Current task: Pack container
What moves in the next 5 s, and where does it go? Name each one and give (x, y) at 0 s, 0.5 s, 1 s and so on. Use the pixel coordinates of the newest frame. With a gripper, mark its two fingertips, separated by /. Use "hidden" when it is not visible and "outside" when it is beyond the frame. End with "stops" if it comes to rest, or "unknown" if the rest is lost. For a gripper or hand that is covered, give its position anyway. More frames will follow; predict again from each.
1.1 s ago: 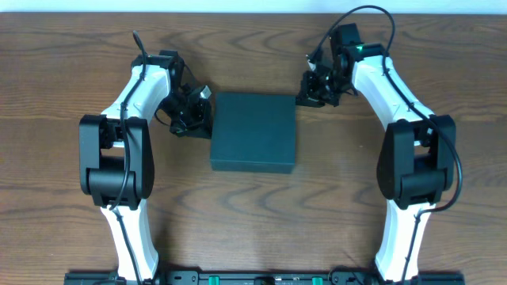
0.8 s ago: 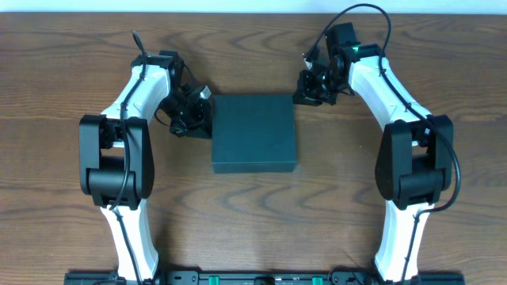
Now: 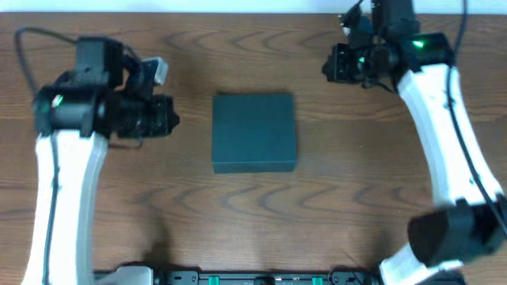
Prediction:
left gripper: (179, 121)/(179, 121) (179, 188)/(128, 183) (176, 206)/(124, 198) (169, 191)/(118, 189) (162, 176)/(112, 179) (160, 171)/(111, 177) (159, 168)/(111, 176) stops
right gripper: (322, 70)/(322, 70) (330, 120)/(330, 120) (334, 136)/(334, 136) (334, 136)/(334, 136) (334, 136)/(334, 136) (334, 136)/(334, 136) (334, 136)/(334, 136) (334, 136)/(334, 136) (348, 159)/(359, 151) (373, 212)/(427, 189) (344, 195)/(391, 181)

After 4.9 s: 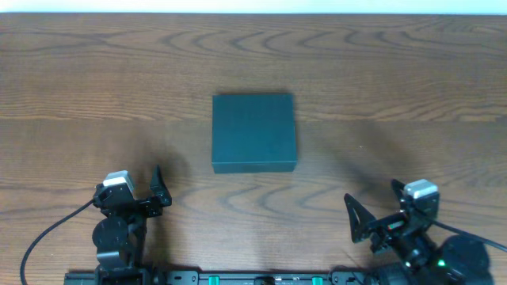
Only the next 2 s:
right gripper: (346, 195)/(394, 180) (335, 194)/(378, 184) (329, 196)/(368, 188) stops

